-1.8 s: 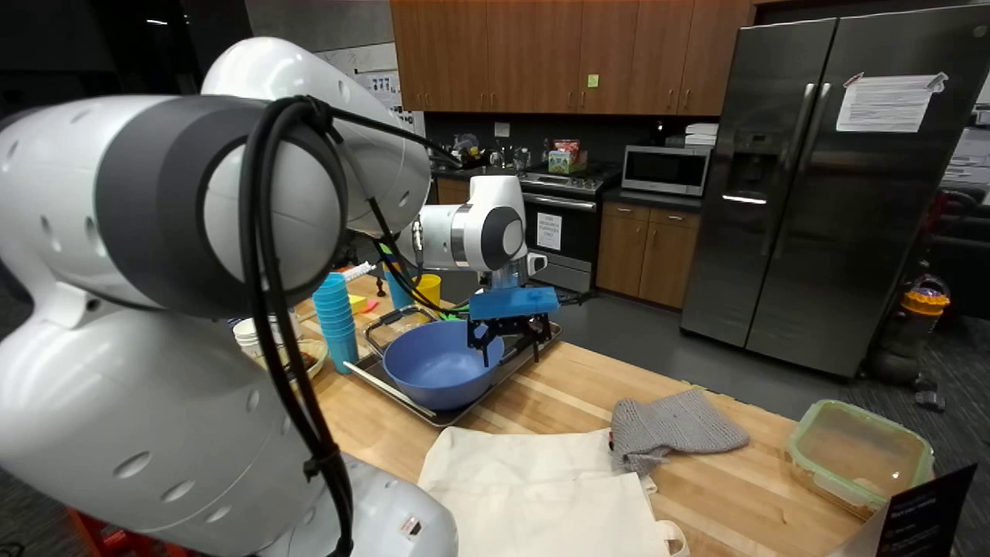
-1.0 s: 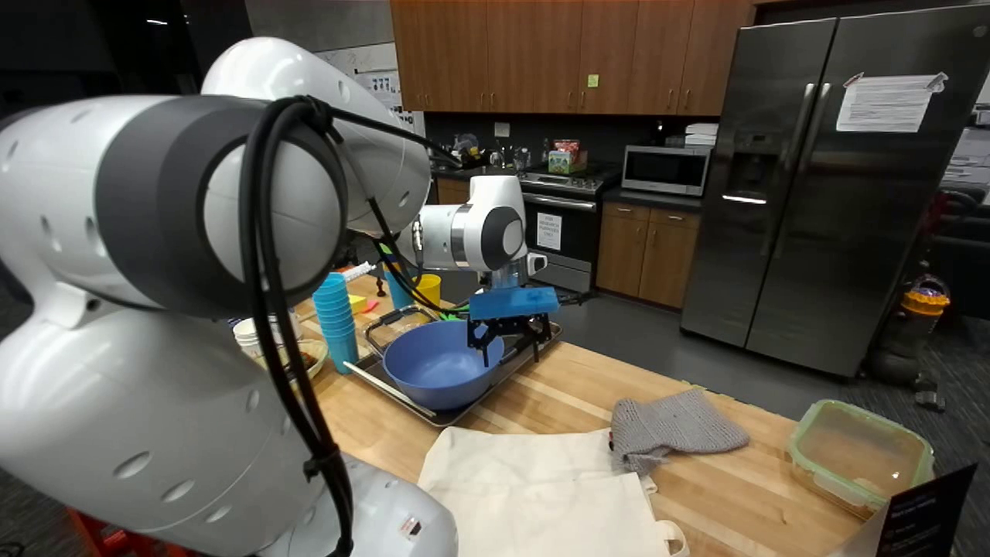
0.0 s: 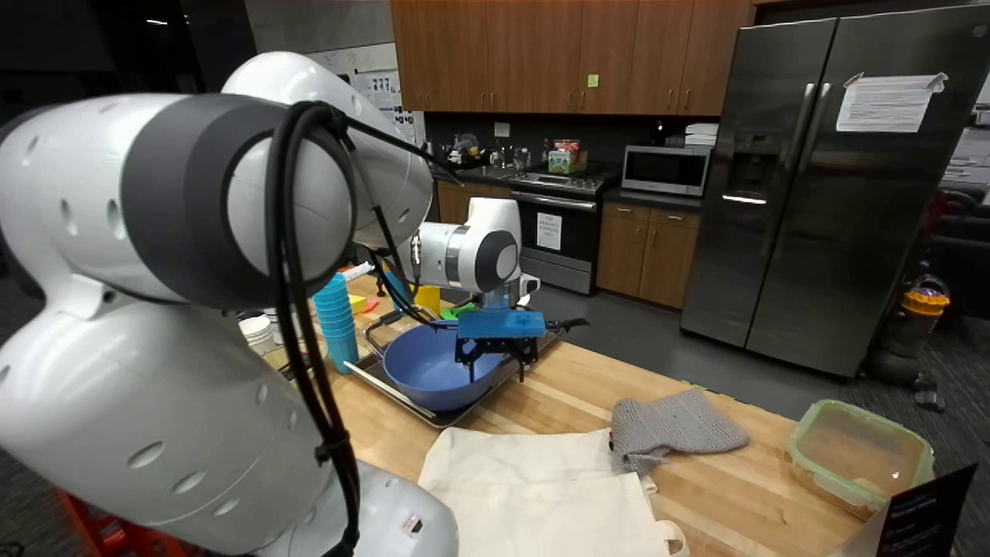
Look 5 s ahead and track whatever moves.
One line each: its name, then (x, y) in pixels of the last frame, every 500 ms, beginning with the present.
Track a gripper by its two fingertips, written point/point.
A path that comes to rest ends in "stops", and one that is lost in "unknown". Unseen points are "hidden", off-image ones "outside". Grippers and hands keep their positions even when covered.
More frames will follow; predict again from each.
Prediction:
blue bowl: (442, 365) (441, 366) (439, 367) (439, 367) (442, 367) (463, 370) (473, 365) stops
white canvas tote bag: (538, 500) (538, 500) (538, 500) (538, 500) (538, 500) (539, 500) (549, 498) (549, 498) (548, 498) (550, 496) (561, 495)
gray knitted cloth: (673, 427) (673, 427) (673, 427) (673, 427) (673, 427) (674, 427) (685, 427) (685, 427) (685, 426) (686, 422) (693, 419)
clear plastic container: (401, 334) (401, 334) (401, 334) (401, 334) (402, 336) (405, 355) stops
gripper: (519, 381)/(474, 381) (513, 393)/(469, 389) (509, 385)/(465, 381) (509, 387)/(465, 382) (523, 392)/(482, 384) (606, 463)/(560, 447) (629, 470)/(581, 453) (629, 470)/(582, 453) (628, 468)/(581, 451) (617, 458)/(578, 443) (602, 444)/(589, 439)

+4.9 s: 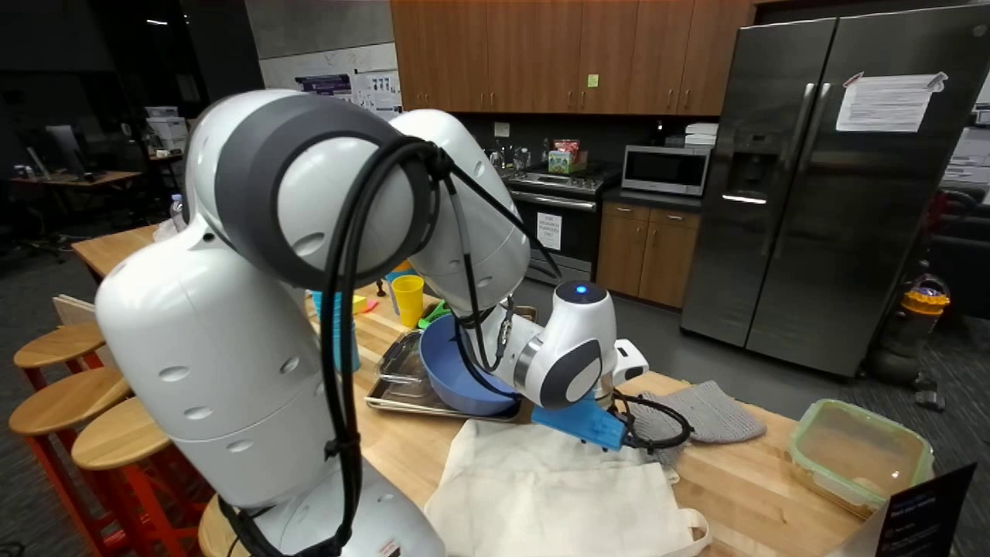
gripper: (607, 447)/(586, 439) (596, 440)/(595, 440) (597, 439)/(597, 438) (608, 442)/(595, 438) (610, 441)/(592, 435) (603, 453)/(563, 437) (581, 461)/(537, 439) (550, 457)/(506, 434) (534, 458)/(492, 432) (532, 456)/(490, 431) (516, 455)/(476, 426)

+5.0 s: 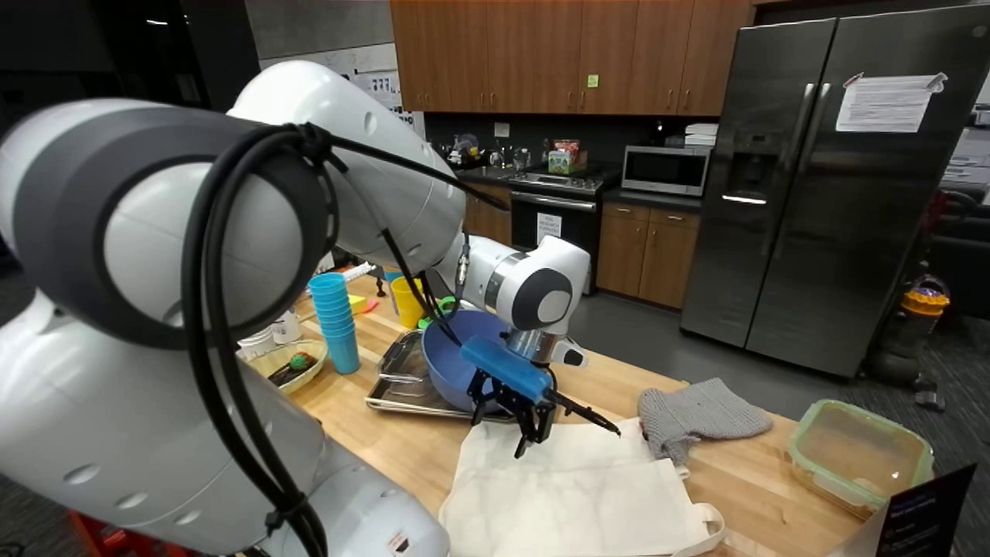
gripper: (516, 455)/(476, 426) (524, 433)/(488, 403) (558, 428)/(521, 402) (545, 449)/(510, 420) (537, 443)/(505, 415) (537, 444)/(505, 415) (525, 442)/(497, 411) (522, 438)/(497, 408) (503, 442)/(480, 412) (504, 442)/(481, 411) (502, 459)/(484, 427)

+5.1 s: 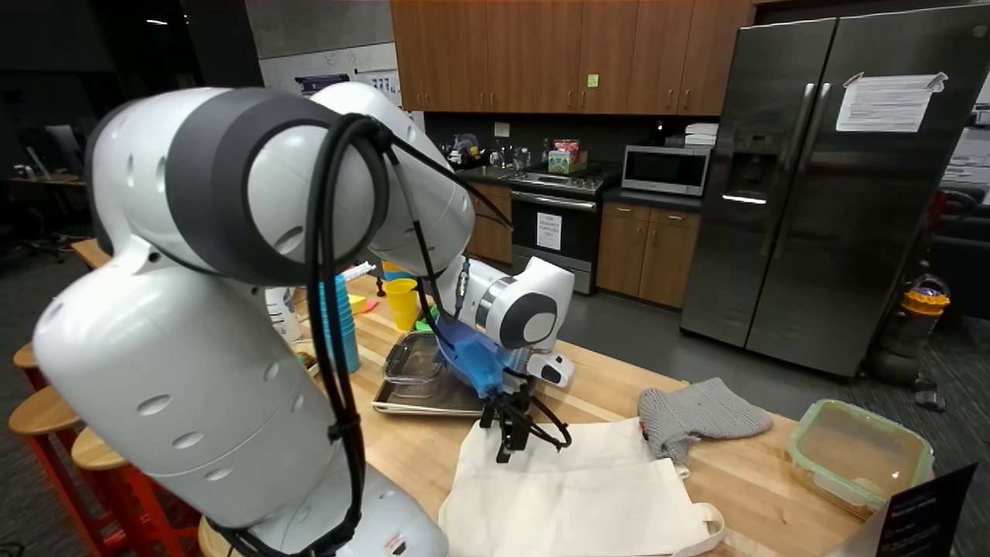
gripper: (501, 461)/(484, 429) (494, 464)/(484, 432) (484, 468)/(475, 438) (483, 462)/(475, 432) (492, 453)/(484, 423) (509, 445)/(499, 414) (509, 446)/(500, 415) (508, 447)/(498, 416) (506, 449)/(496, 418) (507, 446)/(498, 416) (519, 437)/(511, 406)

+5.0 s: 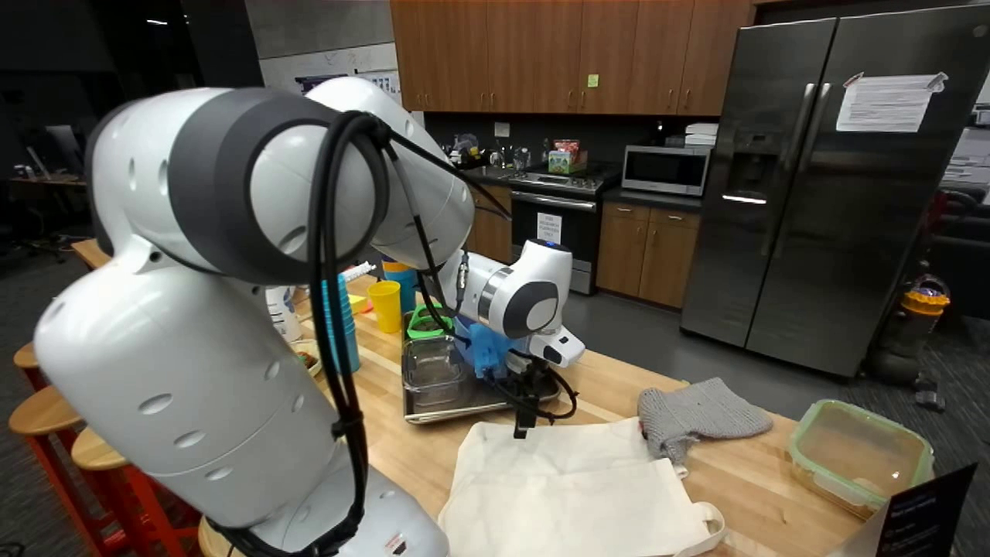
gripper: (519, 437)/(511, 406) (523, 447)/(517, 418) (520, 454)/(518, 427) (519, 453)/(518, 436) (522, 444)/(522, 444) (519, 453)/(517, 446) (519, 455)/(517, 444) (516, 460)/(511, 437) (493, 436)/(500, 412) (484, 425)/(496, 403) (487, 434)/(497, 414)

